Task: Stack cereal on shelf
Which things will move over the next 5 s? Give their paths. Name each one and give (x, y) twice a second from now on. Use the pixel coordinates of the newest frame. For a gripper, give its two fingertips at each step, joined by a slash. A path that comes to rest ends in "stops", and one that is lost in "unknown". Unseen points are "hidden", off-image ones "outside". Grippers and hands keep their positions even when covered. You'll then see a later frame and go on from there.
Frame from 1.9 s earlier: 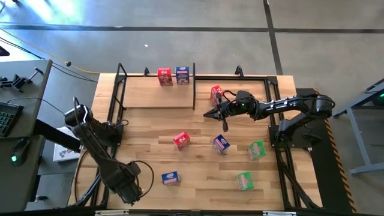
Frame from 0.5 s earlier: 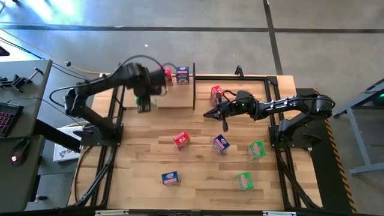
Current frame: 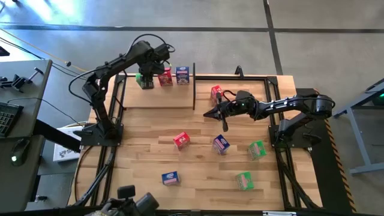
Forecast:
green cereal box: (143, 80) (144, 79) (145, 78) (146, 78) (147, 79) (149, 79) stops
robot's left gripper: (144, 75)/(144, 79) (148, 70)/(148, 76) (147, 69)/(147, 76) (147, 71)/(147, 78) (148, 72)/(148, 79) (152, 74)/(153, 80) (150, 70)/(151, 78) (149, 74)/(152, 79) (161, 93)/(161, 93) (160, 93)/(160, 93) (155, 84)/(155, 84)

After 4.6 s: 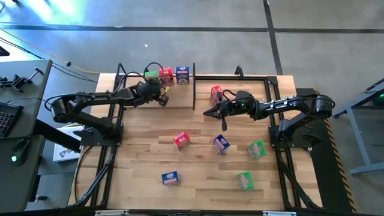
robot's left gripper: (159, 91)/(160, 91) (154, 83)/(155, 83) (152, 81)/(153, 81) (154, 83)/(154, 83) (152, 82)/(152, 82) (148, 83)/(148, 83) (151, 87)/(151, 87) (172, 94)/(172, 94) (166, 87)/(166, 87) (164, 84)/(164, 84) (164, 83)/(164, 84)

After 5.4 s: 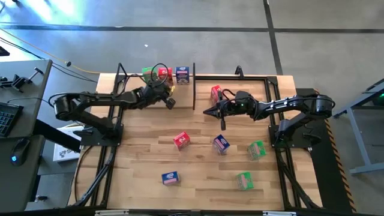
red cereal box: (217, 95) (217, 95) (217, 95) (217, 95) (216, 96) (215, 97) (206, 91) (179, 85) (161, 89) (160, 92) (162, 93)
robot's left gripper: (171, 89)/(171, 90) (178, 101)/(178, 102) (176, 103)/(176, 103) (169, 104)/(169, 104) (168, 103)/(168, 103) (166, 102)/(166, 102) (164, 101)/(164, 101) (162, 99)/(162, 99) (154, 99)/(154, 99) stops
robot's right gripper: (203, 112)/(203, 112) (203, 109)/(204, 106) (212, 103)/(219, 95) (211, 93)/(220, 87) (214, 98)/(223, 93) (214, 101)/(220, 97) (208, 95)/(213, 90) (183, 87)/(186, 80) (165, 91)/(165, 84) (163, 95)/(164, 88) (165, 96)/(166, 89)

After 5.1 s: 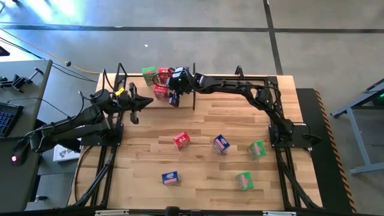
red cereal box: (162, 92) (163, 91) (163, 91) (163, 91) (163, 91) (163, 90) (163, 87) stops
robot's left gripper: (154, 99)/(154, 99) (154, 99)/(154, 99) (154, 99)/(154, 99) (162, 99)/(162, 99) (164, 97)/(164, 97) (167, 96)/(167, 96) (165, 96)/(165, 96) (160, 93)/(160, 93) (165, 95)/(165, 95) (165, 91)/(165, 91) (165, 89)/(165, 89)
robot's right gripper: (165, 95)/(167, 89) (166, 91)/(168, 82) (181, 94)/(182, 90) (191, 99)/(191, 99) (203, 94)/(203, 94) stops

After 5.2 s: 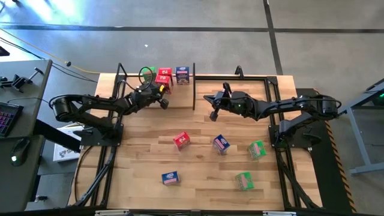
robot's left gripper: (166, 89)/(166, 89) (158, 89)/(158, 89) (160, 88)/(160, 88) (168, 92)/(168, 92) (172, 88)/(172, 88) (175, 93)/(175, 93) (177, 101)/(177, 101) stops
robot's right gripper: (203, 97)/(203, 97) (203, 97)/(203, 97) (203, 97)/(203, 97) (203, 97)/(203, 97) (203, 97)/(203, 97) (204, 100)/(205, 100) (233, 133)/(240, 128) (255, 150)/(268, 146) (258, 158)/(270, 156) (253, 156)/(264, 155) (252, 154)/(258, 152)

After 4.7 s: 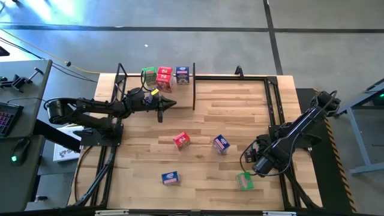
green cereal box: (257, 149) (249, 141) (214, 125) (191, 115) (188, 114) (187, 113) (187, 112) (184, 108) (177, 106) (169, 102) (162, 97)
robot's left gripper: (177, 103)/(177, 103) (176, 101)/(176, 101) (176, 108)/(176, 108) (182, 106)/(181, 112) (185, 105)/(185, 116) (190, 103)/(190, 114) (190, 105)/(190, 113) (184, 101)/(183, 108) (173, 99)/(173, 106) (162, 97)/(164, 103) (152, 88)/(156, 93)
robot's right gripper: (253, 155)/(262, 154) (249, 146)/(255, 143) (209, 116)/(211, 109) (197, 120)/(196, 113) (194, 119)/(194, 112) (193, 118)/(193, 112) (192, 118)/(192, 111) (189, 114)/(190, 107) (190, 110)/(190, 102) stops

